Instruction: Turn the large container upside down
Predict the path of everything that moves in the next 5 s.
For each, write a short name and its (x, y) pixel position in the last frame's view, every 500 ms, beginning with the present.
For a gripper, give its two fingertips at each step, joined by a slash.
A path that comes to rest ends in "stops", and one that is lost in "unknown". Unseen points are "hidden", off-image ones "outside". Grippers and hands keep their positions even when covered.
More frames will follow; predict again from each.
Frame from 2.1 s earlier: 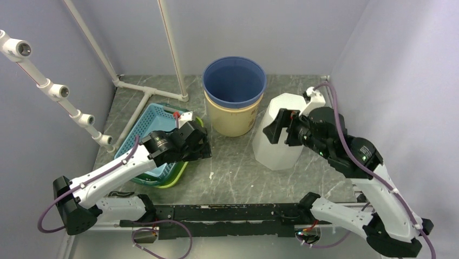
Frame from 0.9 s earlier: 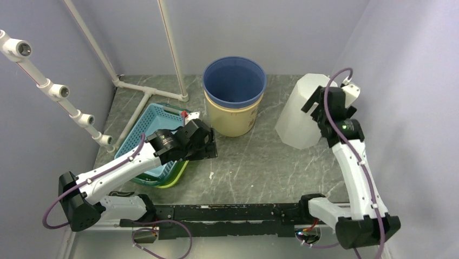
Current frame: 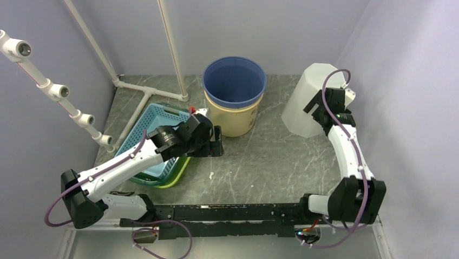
white octagonal container: (313, 100) (316, 87) (316, 81) stops
blue bucket: (235, 89) (235, 89) (235, 89) (235, 89) (235, 89) (235, 89) (235, 91) (241, 107) (252, 121) (250, 128) (250, 131)
cream bucket: (233, 107) (233, 107) (233, 107) (233, 107) (233, 107) (233, 107) (233, 109) (237, 124) (248, 136) (247, 143) (246, 148)
robot's left gripper: (202, 152)/(223, 152) (202, 148)/(224, 147) (202, 146)/(224, 145) (204, 146)/(225, 145) (199, 149)/(220, 147) (198, 149)/(219, 147) (197, 150)/(219, 148) (189, 146)/(211, 143) (191, 139)/(212, 135) (209, 125)/(227, 124) (215, 129)/(223, 129)
robot's right gripper: (311, 110)/(328, 123) (310, 87)/(327, 98) (300, 85)/(317, 93) (291, 88)/(307, 96) (266, 96)/(283, 101) (259, 93)/(273, 98) (258, 91)/(262, 93) (274, 101)/(275, 101) (284, 115)/(285, 116) (282, 120)/(282, 120) (281, 122)/(282, 122)

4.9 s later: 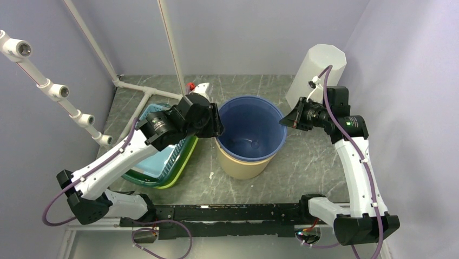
blue bucket: (250, 131) (250, 133) (249, 134) (249, 131) (253, 120) (252, 118) (250, 115) (248, 114) (249, 116) (249, 118) (245, 116)
cream bucket: (246, 147) (247, 149) (246, 149) (246, 146) (247, 137) (244, 134) (240, 131) (238, 129) (240, 131) (242, 132) (240, 128)
robot's left gripper: (215, 129)/(224, 129) (216, 128)/(219, 127) (216, 127)/(218, 127) (202, 126)/(222, 125) (189, 139)/(209, 135) (211, 138)/(227, 135) (209, 141)/(223, 137) (209, 144)/(224, 141) (215, 143)/(227, 141) (214, 144)/(227, 140) (209, 144)/(223, 140)

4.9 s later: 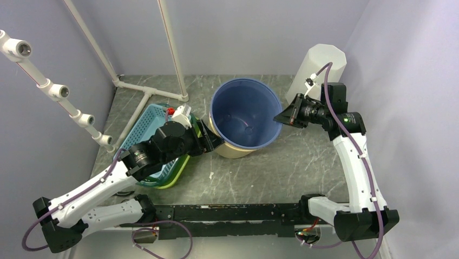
blue bucket: (245, 116) (245, 116) (252, 125) (251, 127) (249, 129) (247, 130) (244, 130) (246, 131) (247, 131) (247, 132) (242, 131)
cream bucket: (240, 128) (240, 125) (249, 134) (247, 136) (245, 137) (243, 138) (242, 140) (243, 141) (244, 141) (244, 142) (239, 141)
robot's left gripper: (209, 144)/(223, 139) (205, 147)/(220, 142) (195, 141)/(212, 137) (206, 121)/(226, 119) (212, 125)/(221, 126) (214, 123)/(217, 123) (212, 125)/(215, 125) (209, 125)/(222, 127) (210, 125)/(225, 128) (211, 127)/(219, 128) (210, 127)/(222, 130)
robot's right gripper: (275, 119)/(276, 119) (275, 121)/(276, 121) (283, 127)/(284, 127) (281, 129)/(282, 129) (280, 129)/(281, 129) stops

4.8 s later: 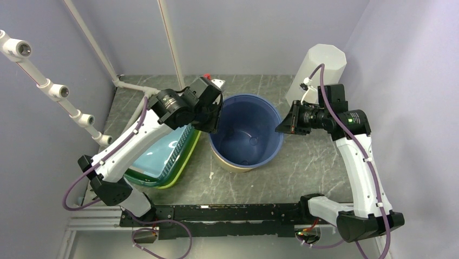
blue bucket: (245, 132) (239, 131) (232, 130) (228, 125) (227, 119) (227, 117) (230, 110) (231, 105) stops
cream bucket: (242, 141) (236, 141) (231, 142) (229, 139) (231, 135) (230, 130) (233, 123) (238, 118) (236, 117) stops
robot's left gripper: (211, 128)/(219, 130) (211, 127)/(222, 130) (213, 124)/(213, 124) (194, 122)/(194, 122) (197, 116)/(197, 116) (198, 116)/(198, 116) (201, 110)/(201, 110) stops
robot's right gripper: (277, 129)/(278, 130) (278, 129)/(279, 130) (276, 129)/(278, 129) (272, 119)/(279, 121) (262, 128)/(266, 132) (258, 129)/(265, 132) (252, 136)/(259, 138) (248, 132)/(254, 135) (249, 128)/(254, 131) (250, 128)/(257, 133) (253, 129)/(261, 134)

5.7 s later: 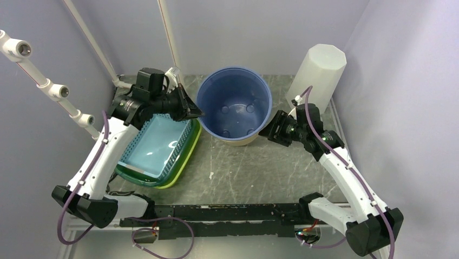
blue bucket: (234, 105) (226, 115) (226, 119) (228, 122) (230, 123) (231, 125) (233, 125) (238, 123) (242, 122) stops
cream bucket: (236, 116) (228, 123) (227, 127) (228, 130) (231, 132) (230, 133) (231, 134) (232, 134) (233, 134) (235, 133) (240, 136)
robot's left gripper: (204, 114)/(204, 114) (194, 119)/(195, 119) (194, 122)/(195, 122) (198, 122)/(198, 122) (201, 124)/(201, 124) (202, 124)/(202, 124) (205, 120)/(206, 120) (202, 121)/(218, 118) (191, 128)/(206, 123) (198, 130)/(210, 124) (202, 131)/(211, 127)
robot's right gripper: (260, 133)/(268, 137) (267, 133)/(278, 138) (267, 112)/(280, 116) (257, 125)/(260, 125) (258, 127)/(265, 127) (260, 130)/(262, 130) (260, 130)/(263, 130) (268, 128)/(269, 128) (271, 126)/(272, 126) stops

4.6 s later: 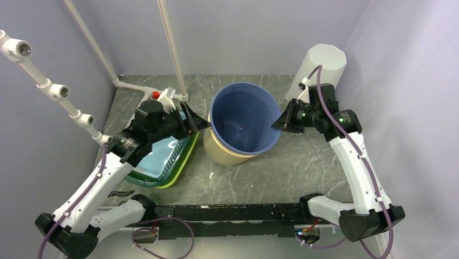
blue bucket: (244, 120) (245, 124) (247, 125) (248, 124) (247, 112) (250, 123) (251, 124) (252, 124) (252, 124) (249, 124) (247, 124)
cream bucket: (235, 133) (241, 137) (244, 138) (245, 138) (236, 122) (242, 135) (243, 137) (244, 137) (248, 136) (246, 135) (245, 134)
robot's left gripper: (200, 129)/(210, 124) (202, 132)/(212, 128) (205, 135)/(216, 133) (205, 135)/(215, 133) (199, 147)/(210, 146) (195, 137)/(209, 135) (199, 129)/(212, 127) (205, 129)/(217, 127) (207, 133)/(219, 131) (205, 134)/(217, 132) (201, 134)/(214, 132)
robot's right gripper: (273, 126)/(273, 126) (274, 128)/(274, 128) (275, 127)/(277, 128) (276, 126)/(278, 127) (276, 118)/(278, 119) (282, 127)/(284, 128) (281, 127)/(283, 128) (282, 127)/(284, 128) (280, 127)/(282, 127) (278, 126)/(279, 126) (274, 124)/(276, 125)

